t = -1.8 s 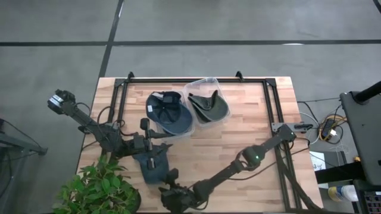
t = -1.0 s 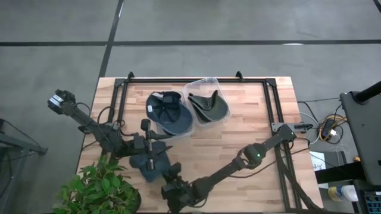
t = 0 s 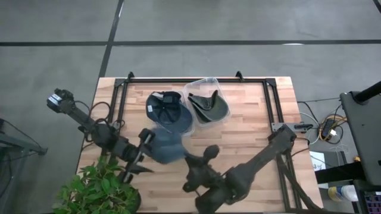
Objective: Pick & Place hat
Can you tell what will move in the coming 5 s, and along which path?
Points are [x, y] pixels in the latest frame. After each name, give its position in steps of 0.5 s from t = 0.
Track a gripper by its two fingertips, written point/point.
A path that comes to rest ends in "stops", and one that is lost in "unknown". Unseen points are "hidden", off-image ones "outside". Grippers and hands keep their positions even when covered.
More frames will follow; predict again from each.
blue denim baseball cap: [164, 145] [171, 108] [153, 108] [138, 110] [125, 111] [122, 108] [120, 116] [122, 109] [127, 103] [150, 109] [157, 114]
robot's left gripper: [160, 161]/[155, 170] [163, 159]/[159, 168] [176, 145]/[175, 153] [155, 134]/[153, 142] [156, 123]/[155, 131] [152, 114]/[152, 122] [150, 115]/[150, 117] [156, 116]/[155, 117] [152, 109]/[152, 109] [166, 122]/[166, 122] [168, 130]/[168, 130]
robot's right gripper: [184, 154]/[184, 154] [198, 121]/[198, 121] [183, 116]/[183, 116] [179, 108]/[179, 108] [159, 109]/[159, 109] [157, 110]/[157, 110] [156, 116]/[156, 116] [166, 119]/[166, 115] [180, 120]/[180, 116] [181, 131]/[179, 130] [182, 134]/[179, 134]

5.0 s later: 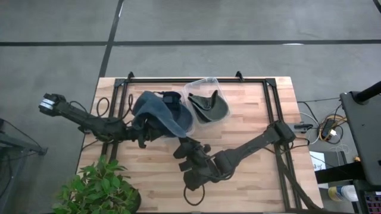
blue denim baseball cap: [157, 114] [163, 113] [168, 107] [173, 98] [171, 106] [170, 112] stops
robot's left gripper: [168, 130]/[168, 130] [169, 138]/[169, 138] [167, 124]/[166, 129] [164, 124]/[163, 131] [160, 125]/[157, 134] [160, 125]/[157, 134] [161, 126]/[159, 135] [162, 125]/[161, 132] [158, 130]/[158, 130] [152, 126]/[152, 126] [147, 128]/[147, 128]
robot's right gripper: [182, 134]/[179, 134] [180, 134]/[178, 134] [180, 122]/[180, 122] [175, 107]/[175, 107] [176, 119]/[175, 119] [173, 129]/[173, 128] [170, 134]/[170, 126] [182, 130]/[183, 123] [187, 136]/[187, 136] [207, 145]/[207, 145] [229, 141]/[229, 140]

